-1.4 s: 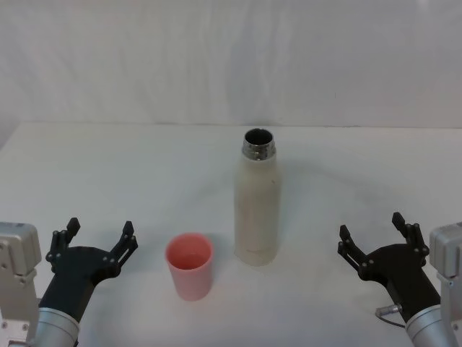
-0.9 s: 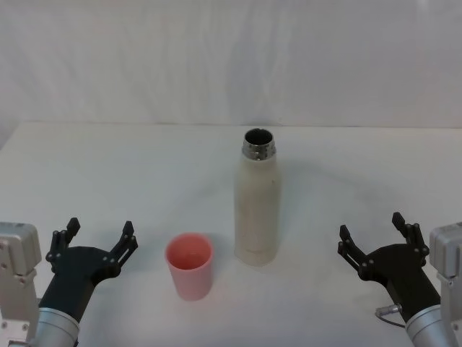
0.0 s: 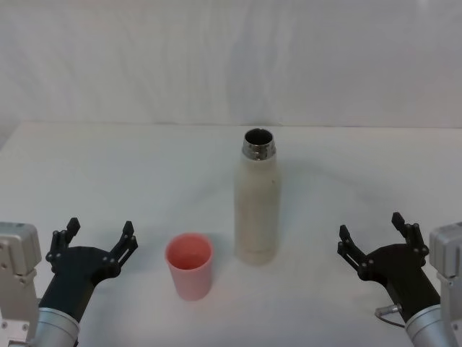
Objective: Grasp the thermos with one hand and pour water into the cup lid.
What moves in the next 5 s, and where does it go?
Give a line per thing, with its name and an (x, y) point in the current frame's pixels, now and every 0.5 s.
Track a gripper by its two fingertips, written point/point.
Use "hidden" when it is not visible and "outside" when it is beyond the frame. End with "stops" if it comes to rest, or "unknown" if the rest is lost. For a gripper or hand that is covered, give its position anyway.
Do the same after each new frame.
robot's right gripper: (345, 229)/(395, 218) (338, 228)/(388, 211) (310, 248)/(354, 223) (291, 243)/(333, 218) (279, 234)/(318, 212) (269, 229)/(307, 208) (257, 222)/(295, 201) (246, 213)/(284, 192) (239, 207)/(276, 186) (236, 202)/(273, 183) (236, 201)/(271, 182)

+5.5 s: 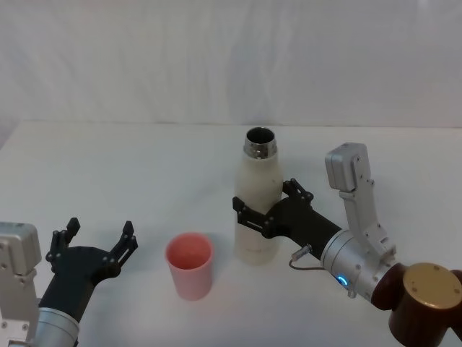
cream thermos bottle: (258, 198) (269, 195) (282, 197) (281, 200) (275, 202) (272, 206) (271, 209) (273, 213) (269, 215) (271, 212) (273, 211)
robot's right gripper: (236, 201)/(272, 182) (244, 200)/(280, 179) (259, 204)/(296, 175) (258, 214)/(291, 176) (253, 220)/(280, 179) (251, 224)/(274, 182) (252, 229)/(271, 186) (254, 234)/(269, 190) (252, 235)/(263, 192) (254, 233)/(264, 190) (258, 232)/(266, 189)

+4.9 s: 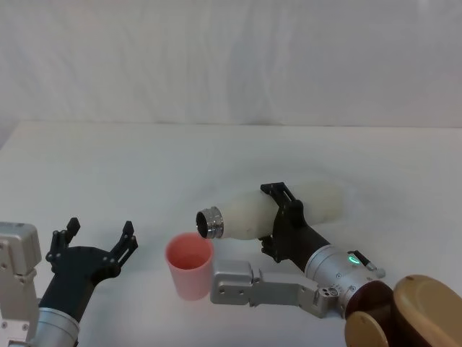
cream thermos bottle: (273, 211) (273, 210) (271, 207) (271, 206) (271, 204) (270, 204) (270, 202) stops
robot's right gripper: (258, 232)/(266, 190) (258, 231)/(264, 189) (256, 229)/(261, 187) (256, 228)/(259, 186) (257, 227)/(259, 185) (256, 226)/(258, 185) stops

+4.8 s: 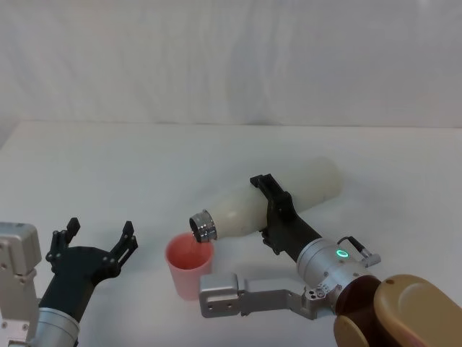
cream thermos bottle: (269, 200) (268, 200) (268, 199) (269, 199) (269, 198) (272, 198) (272, 195) (277, 190) (283, 192) (278, 187) (271, 192)
robot's right gripper: (256, 223)/(255, 182) (257, 223)/(255, 182) (256, 224)/(254, 183) (257, 224)/(255, 183) (257, 223)/(256, 182) (257, 222)/(261, 180) (254, 215)/(269, 171) (258, 208)/(285, 165) (259, 203)/(296, 169) (255, 199)/(293, 173) (250, 198)/(287, 176)

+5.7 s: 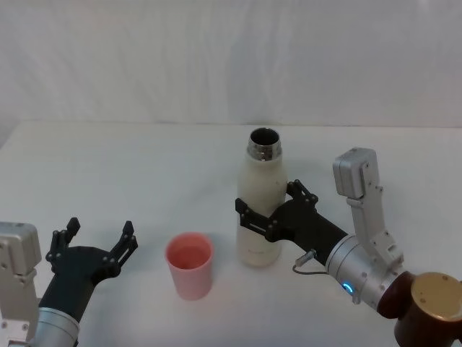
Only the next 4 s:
robot's right gripper: (239, 202)/(275, 183) (241, 206)/(277, 186) (241, 206)/(278, 187) (241, 206)/(279, 186) (244, 205)/(283, 185) (253, 211)/(293, 189) (268, 242)/(311, 218) (279, 253)/(323, 231) (278, 252)/(322, 230)

